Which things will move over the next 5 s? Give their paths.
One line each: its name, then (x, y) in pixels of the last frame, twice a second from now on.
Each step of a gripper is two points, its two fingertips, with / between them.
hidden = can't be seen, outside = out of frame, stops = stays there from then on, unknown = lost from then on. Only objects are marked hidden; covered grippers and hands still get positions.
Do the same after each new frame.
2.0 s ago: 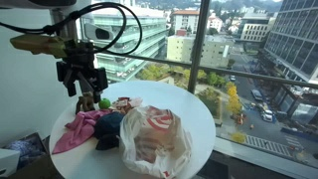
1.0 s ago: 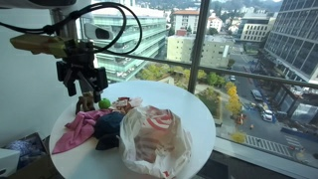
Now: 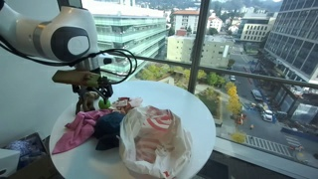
dark blue garment: (110, 130) (110, 130) (110, 130) (110, 130) (110, 130) (110, 128) (119, 108) (134, 75) (137, 40) (128, 69) (144, 94)
gripper: (106, 103)/(86, 101) (105, 110)/(87, 109) (110, 121)/(93, 120) (116, 128)/(101, 128) (112, 128)/(107, 127) (108, 114)/(106, 113) (118, 83)/(117, 82) (127, 50)/(125, 49) outside (113, 6)/(111, 6) (136, 49)/(133, 48)

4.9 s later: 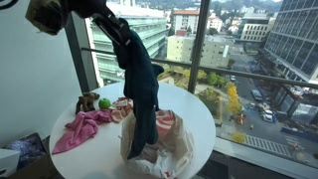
dark blue garment: (142, 92) (154, 107) (153, 127) (157, 143) (158, 147) (159, 143) (158, 135) (154, 128) stops
white and red plastic bag: (157, 144) (157, 144) (157, 144) (157, 144) (157, 144) (158, 143) (158, 137) (152, 130) stops
gripper: (132, 49)/(130, 48) (143, 67)/(141, 66) (144, 98)/(142, 96) (146, 132)/(144, 131) (150, 132)/(148, 131) (156, 139)/(154, 138) (154, 130)/(152, 129) (150, 126)/(142, 123) (151, 112)/(138, 109) (120, 94)/(106, 93) (85, 99)/(68, 99)

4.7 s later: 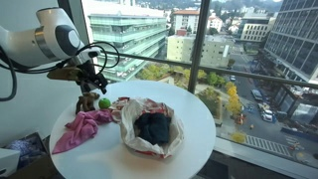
pink cloth: (81, 129) (81, 129) (81, 129) (84, 124) (91, 113) (98, 102) (117, 85) (141, 81) (138, 100) (136, 114) (140, 123)
gripper: (105, 93)/(90, 92) (81, 104)/(64, 105) (86, 116)/(70, 117) (83, 126)/(68, 128) (81, 122)/(75, 123) (93, 99)/(91, 99) (119, 72)/(118, 72) (145, 63)/(144, 63) (138, 87)/(137, 87) (137, 104)/(136, 103) (149, 114)/(148, 114)

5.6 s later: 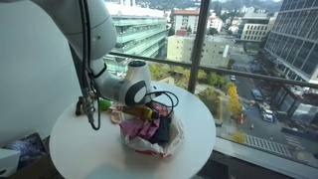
peach patterned cloth: (121, 109) (121, 109) (121, 109) (121, 109) (121, 109) (121, 109) (121, 109) (121, 109) (121, 109) (122, 111) (129, 98)
gripper: (149, 122)/(148, 122) (155, 126)/(150, 124) (168, 110)/(155, 107) (145, 89)/(130, 89) (124, 76)/(110, 78) (135, 87)/(122, 88) (138, 95)/(124, 96) (136, 100)/(123, 100) (136, 105)/(124, 106) (137, 109)/(127, 109) (134, 104)/(131, 104)

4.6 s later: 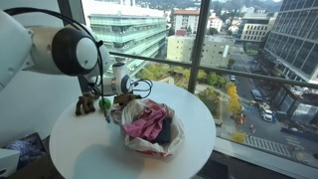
pink cloth: (147, 124) (147, 124) (147, 124) (147, 124) (147, 124) (147, 124) (148, 122) (149, 118) stops
peach patterned cloth: (122, 111) (131, 95) (140, 80) (145, 82) (149, 97) (145, 119) (145, 120) (142, 118) stops
gripper: (136, 109)/(128, 109) (135, 100)/(131, 100) (141, 75)/(138, 76) (153, 68)/(150, 68) (150, 90)/(147, 90) (148, 118)/(145, 118) (146, 122)/(143, 122) (142, 126)/(139, 125) (145, 118)/(134, 118) (131, 94)/(117, 97) (116, 88)/(102, 89)

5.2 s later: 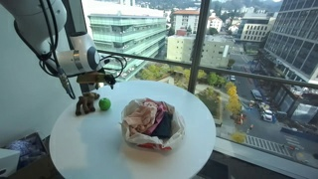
pink cloth: (150, 118) (150, 118) (150, 118) (150, 118) (150, 118) (150, 118) (150, 118) (150, 118) (150, 117) (153, 115) (155, 113)
green apple: (104, 104) (104, 104) (104, 104) (105, 104) (107, 103) (110, 98) (123, 92) (132, 101) (141, 119) (147, 122) (152, 124)
gripper: (112, 88)/(99, 89) (110, 94)/(97, 95) (112, 99)/(98, 99) (113, 105)/(100, 105) (114, 104)/(102, 104) (114, 101)/(104, 101) (129, 93)/(118, 93) (136, 102)/(126, 101) (144, 122)/(135, 120) (152, 123)/(144, 122) (155, 127)/(147, 126)

